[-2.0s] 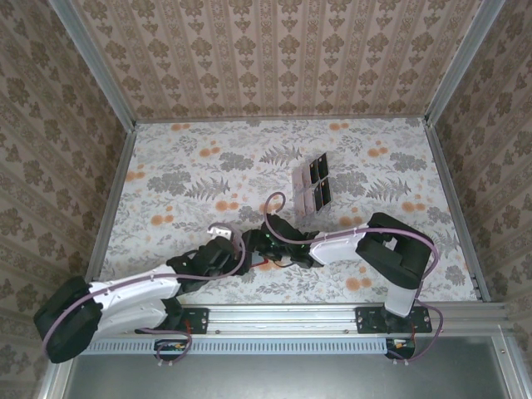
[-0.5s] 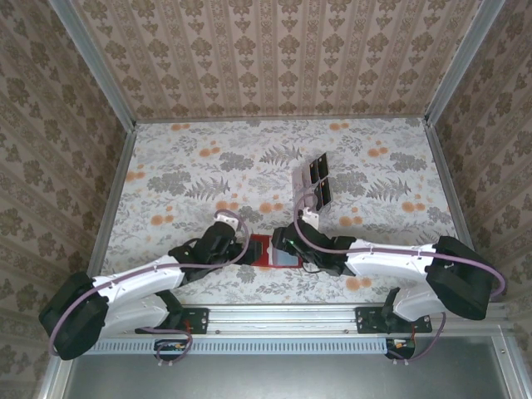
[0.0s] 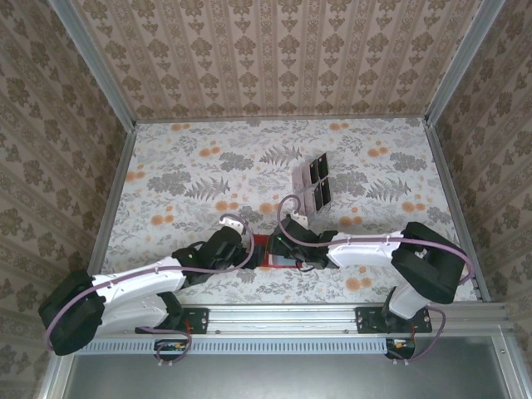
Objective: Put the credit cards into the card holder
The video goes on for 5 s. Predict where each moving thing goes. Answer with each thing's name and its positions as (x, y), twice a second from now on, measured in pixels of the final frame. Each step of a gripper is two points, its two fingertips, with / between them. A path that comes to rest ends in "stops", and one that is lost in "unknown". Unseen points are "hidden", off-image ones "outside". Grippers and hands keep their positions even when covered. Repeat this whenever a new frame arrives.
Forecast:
robot's left gripper: (234, 242)/(260, 248) (232, 238)/(259, 244) (234, 236)/(262, 243) (236, 247)/(263, 255) (245, 253)/(271, 262) (244, 251)/(270, 259) (244, 250)/(270, 258) (244, 249)/(270, 256) (244, 249)/(270, 256) (244, 248)/(270, 255) (237, 247)/(264, 253)
robot's right gripper: (273, 243)/(290, 245) (265, 239)/(281, 243) (265, 237)/(281, 243) (262, 237)/(277, 244) (262, 238)/(277, 244) (262, 238)/(276, 244) (261, 239)/(276, 245) (271, 236)/(287, 242) (272, 242)/(288, 247) (269, 242)/(285, 247) (266, 242)/(281, 248)

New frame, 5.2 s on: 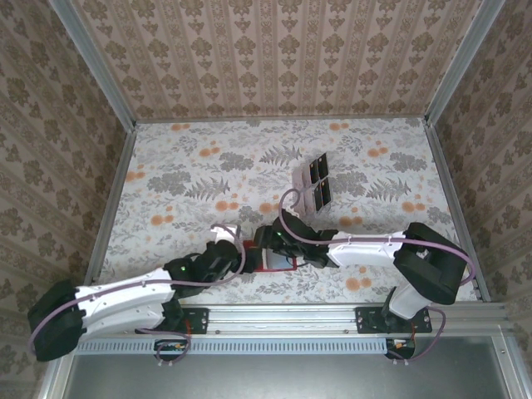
robot's left gripper: (229, 244)/(257, 248) (212, 249)/(240, 250) (207, 243)/(234, 241) (210, 226)/(238, 224) (213, 222)/(240, 220) (213, 224)/(241, 222) (214, 224)/(241, 222) (215, 224)/(242, 222) stops
robot's right gripper: (258, 237)/(273, 242) (238, 239)/(254, 243) (239, 223)/(256, 225) (283, 193)/(295, 193) (296, 205)/(305, 204) (300, 202)/(308, 202) stops

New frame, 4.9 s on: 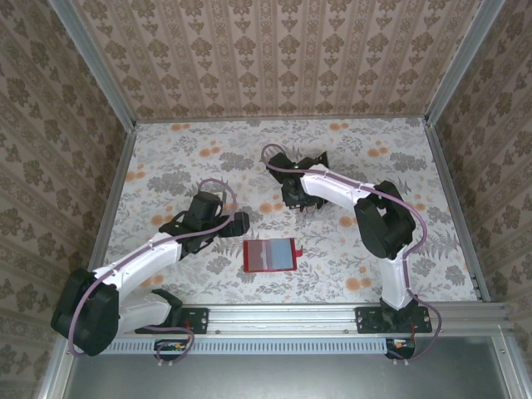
pale pink credit card: hidden hidden hidden hidden (269, 247) (275, 247) (281, 247) (281, 247) stops
robot's left gripper: (218, 222)/(244, 220) (218, 222)/(244, 220) (218, 222)/(244, 220) (218, 222)/(244, 220) (216, 229)/(243, 228) (216, 241)/(243, 242) (226, 248)/(254, 255) (226, 247)/(254, 253) (226, 246)/(253, 253) (227, 240)/(255, 246) (233, 244)/(261, 251)
robot's right gripper: (299, 202)/(307, 201) (299, 203)/(305, 202) (300, 199)/(301, 199) (300, 192)/(301, 192) (276, 218)/(277, 218) (278, 247)/(278, 247) (283, 248)/(283, 248) (282, 247)/(283, 247) (284, 246)/(285, 246) stops

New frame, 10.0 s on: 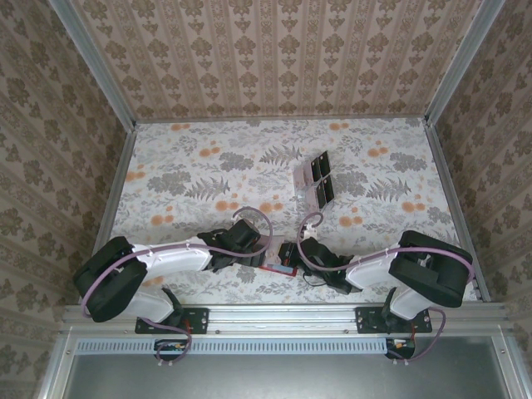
red card holder: (274, 254) (276, 254) (284, 251) stops
pale pink credit card: (278, 250) (280, 251) (288, 244) (294, 244) (298, 245) (303, 247) (298, 247) (294, 248) stops
robot's left gripper: (230, 245)/(257, 252) (229, 245)/(257, 252) (229, 247)/(257, 254) (234, 232)/(262, 239) (238, 234)/(265, 244) (243, 243)/(268, 254) stops
robot's right gripper: (280, 248)/(280, 248) (285, 251)/(285, 251) (296, 242)/(296, 242) (292, 238)/(292, 238) (295, 242)/(295, 242) (305, 245)/(305, 245) (303, 243)/(303, 243) (297, 245)/(298, 245) stops

